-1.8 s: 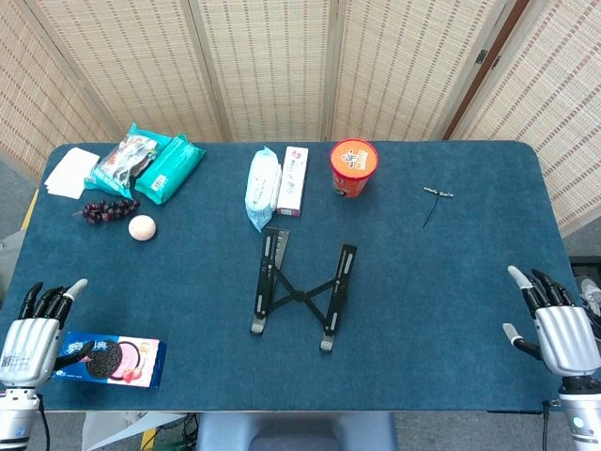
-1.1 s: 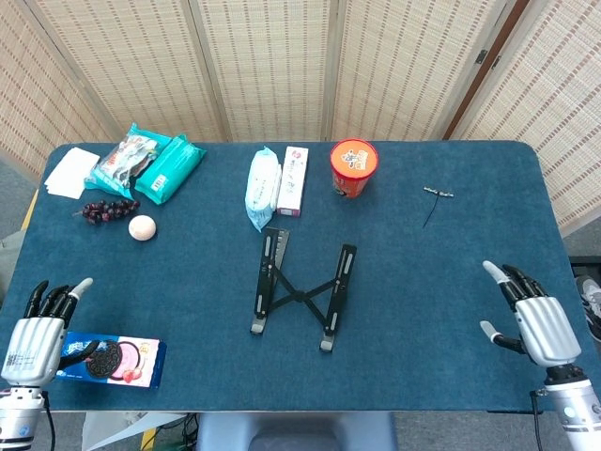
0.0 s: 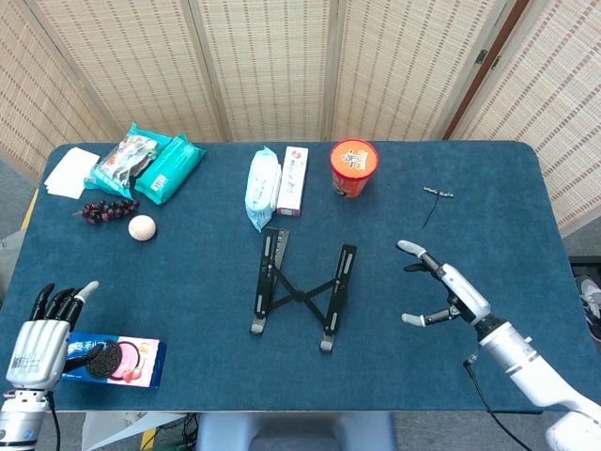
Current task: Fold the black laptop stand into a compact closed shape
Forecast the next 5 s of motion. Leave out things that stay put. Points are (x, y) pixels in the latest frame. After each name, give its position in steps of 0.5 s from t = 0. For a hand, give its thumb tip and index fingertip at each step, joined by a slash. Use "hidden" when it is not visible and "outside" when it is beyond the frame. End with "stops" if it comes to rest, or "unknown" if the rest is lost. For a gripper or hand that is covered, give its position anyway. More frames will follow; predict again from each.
black folding laptop stand: (303, 290) (303, 290) (303, 290) (298, 296) (295, 300) stops
left robot hand: (102, 345)/(98, 283) (103, 346)/(98, 285) (105, 347)/(99, 285) (104, 349)/(99, 287) (103, 351)/(98, 289) (103, 352)/(99, 289) (104, 353)/(101, 290) (105, 353)/(103, 291) (107, 353)/(104, 290) (111, 352)/(111, 290) (131, 347)/(134, 285)
right robot hand: (403, 318)/(398, 243) (372, 297)/(368, 227) (350, 293)/(345, 227) (342, 312)/(327, 241) (333, 356)/(306, 277) (332, 362)/(306, 284) (332, 359)/(310, 284) (328, 362)/(307, 292) (326, 367)/(306, 301) (328, 369)/(309, 302) (348, 363)/(330, 289)

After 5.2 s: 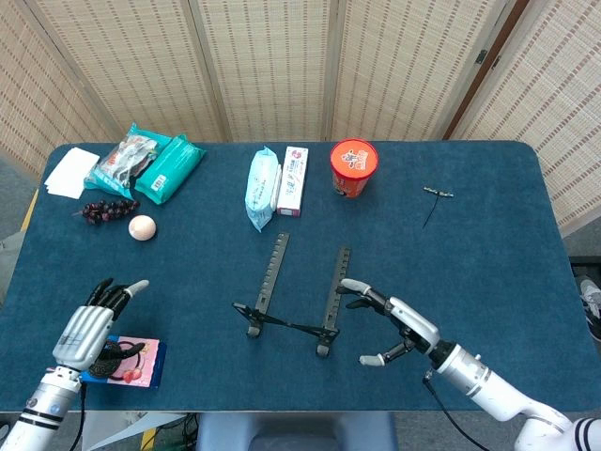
left robot hand: (144, 345)/(147, 282) (191, 337)/(200, 275) (226, 330)/(240, 270) (243, 335)/(265, 279) (248, 342)/(271, 288) (247, 342)/(270, 288) (239, 331)/(258, 273) (221, 325)/(232, 263) (215, 323)/(223, 260) (215, 322)/(224, 259) (214, 316)/(228, 256)
right robot hand: (360, 359)/(342, 282) (388, 353)/(372, 268) (399, 350)/(388, 264) (406, 347)/(397, 262) (409, 346)/(402, 261) (407, 348)/(398, 264) (386, 355)/(374, 274) (338, 359)/(322, 287) (320, 330)/(313, 266) (337, 296)/(344, 237) (358, 295)/(357, 233)

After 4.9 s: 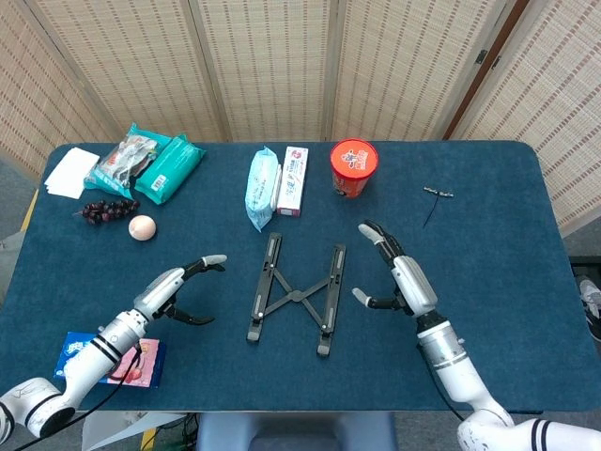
left robot hand: (214, 319)/(226, 257) (215, 303)/(234, 250) (234, 300)/(257, 247) (247, 300)/(268, 247) (254, 300)/(274, 246) (256, 297)/(275, 244) (254, 296)/(271, 242) (255, 297)/(272, 241) (260, 297)/(274, 242) (261, 298)/(274, 244) (254, 297)/(266, 243)
right robot hand: (354, 290)/(360, 226) (372, 316)/(347, 261) (369, 318)/(335, 272) (358, 316)/(329, 270) (346, 315)/(317, 269) (340, 313)/(311, 268) (338, 312)/(309, 266) (334, 309)/(309, 261) (328, 305)/(306, 256) stops

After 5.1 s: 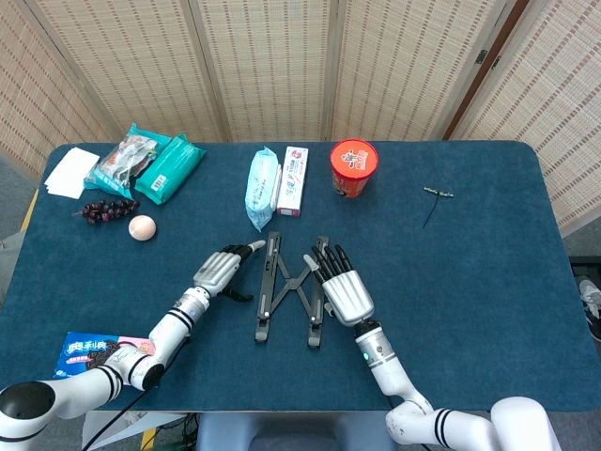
black folding laptop stand: (293, 288) (295, 288) (295, 291) (294, 291) (293, 291) (293, 291) (292, 291) (288, 288) (284, 288) stops
left robot hand: (253, 297)/(265, 242) (261, 300)/(273, 245) (266, 303)/(279, 248) (257, 299)/(269, 243) (232, 291)/(240, 231) (211, 289)/(213, 228) (202, 288)/(200, 227) (200, 288)/(198, 227) (199, 288)/(197, 227) (201, 288)/(199, 227) (195, 289)/(194, 228)
right robot hand: (326, 304)/(304, 256) (327, 306)/(306, 257) (321, 304)/(300, 256) (322, 307)/(295, 259) (327, 315)/(287, 274) (320, 323)/(268, 296) (316, 316)/(263, 295) (309, 313)/(256, 292) (295, 307)/(247, 286) (288, 306)/(243, 284) (295, 299)/(251, 269)

